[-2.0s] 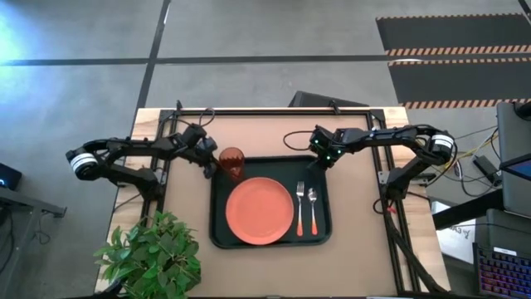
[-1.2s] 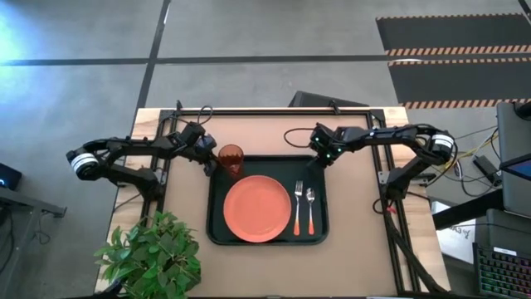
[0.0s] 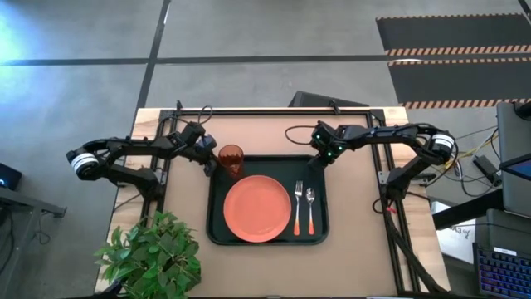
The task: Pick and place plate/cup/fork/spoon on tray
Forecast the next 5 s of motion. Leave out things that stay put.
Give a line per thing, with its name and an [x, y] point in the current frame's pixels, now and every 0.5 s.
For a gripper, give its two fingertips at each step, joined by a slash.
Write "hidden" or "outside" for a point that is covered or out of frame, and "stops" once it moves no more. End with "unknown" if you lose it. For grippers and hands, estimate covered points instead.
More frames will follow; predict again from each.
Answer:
robot's left gripper: [225, 162]/[225, 162] [225, 163]/[225, 163] [226, 163]/[226, 163] [226, 162]/[226, 162] [216, 163]/[216, 163] [163, 171]/[163, 171] [169, 175]/[169, 175] [173, 175]/[173, 175] [189, 168]/[189, 168] stops
robot's right gripper: [314, 164]/[314, 164] [317, 164]/[317, 164] [317, 164]/[317, 163] [312, 159]/[312, 159] [301, 142]/[301, 142] [303, 136]/[303, 136] [319, 150]/[319, 150] [321, 161]/[321, 160] [325, 162]/[325, 162] [326, 165]/[326, 165] [326, 167]/[326, 166]

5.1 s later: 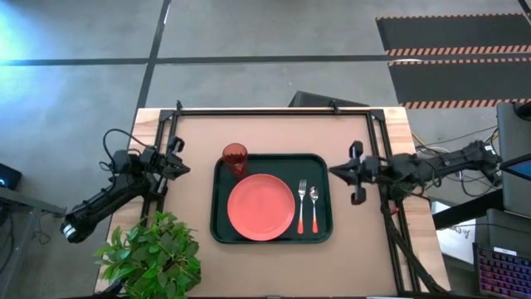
robot's left gripper: [190, 168]/[190, 168] [190, 171]/[190, 171] [195, 171]/[195, 171] [200, 172]/[200, 172] [199, 181]/[199, 181] [206, 189]/[206, 189] [209, 194]/[209, 194] [214, 184]/[214, 184] stops
robot's right gripper: [330, 169]/[330, 169] [338, 190]/[338, 190] stops

